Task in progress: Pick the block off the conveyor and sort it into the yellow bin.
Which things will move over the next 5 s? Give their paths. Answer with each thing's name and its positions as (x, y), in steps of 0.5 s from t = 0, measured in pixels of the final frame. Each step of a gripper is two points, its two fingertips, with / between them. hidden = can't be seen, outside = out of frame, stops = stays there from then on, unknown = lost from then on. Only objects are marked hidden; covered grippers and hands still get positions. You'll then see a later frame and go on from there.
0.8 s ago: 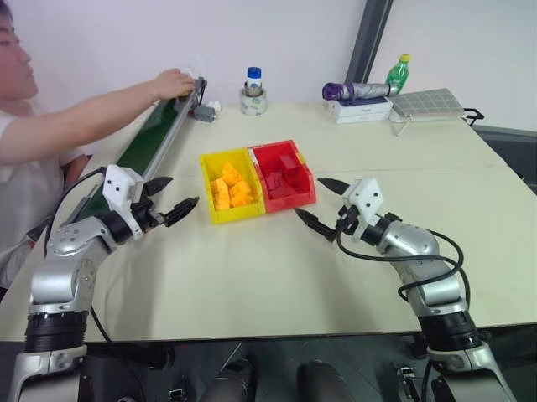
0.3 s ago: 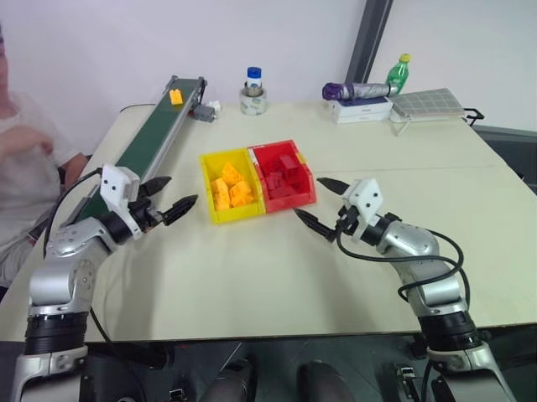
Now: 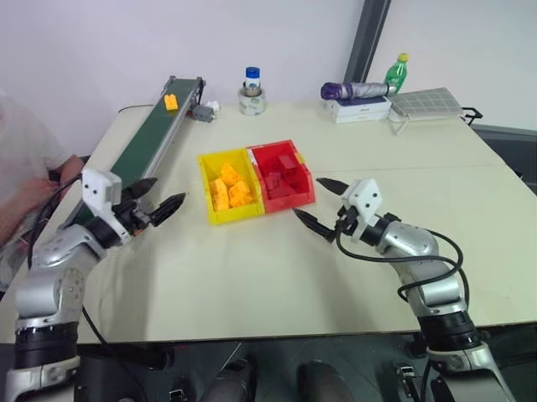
yellow toy block: (171, 102) (165, 111) (159, 122) (152, 133) (145, 144) (136, 158) (125, 172) (120, 182) (169, 163) (219, 178) (219, 174)
left gripper: (157, 178)/(185, 193) (89, 183)/(129, 193) (70, 192)/(114, 195) (64, 192)/(109, 193) (73, 191)/(116, 192) (84, 176)/(124, 176) (97, 174)/(130, 173) (105, 182)/(130, 182) (157, 163)/(179, 164) (208, 156)/(234, 156) (196, 173)/(225, 181)

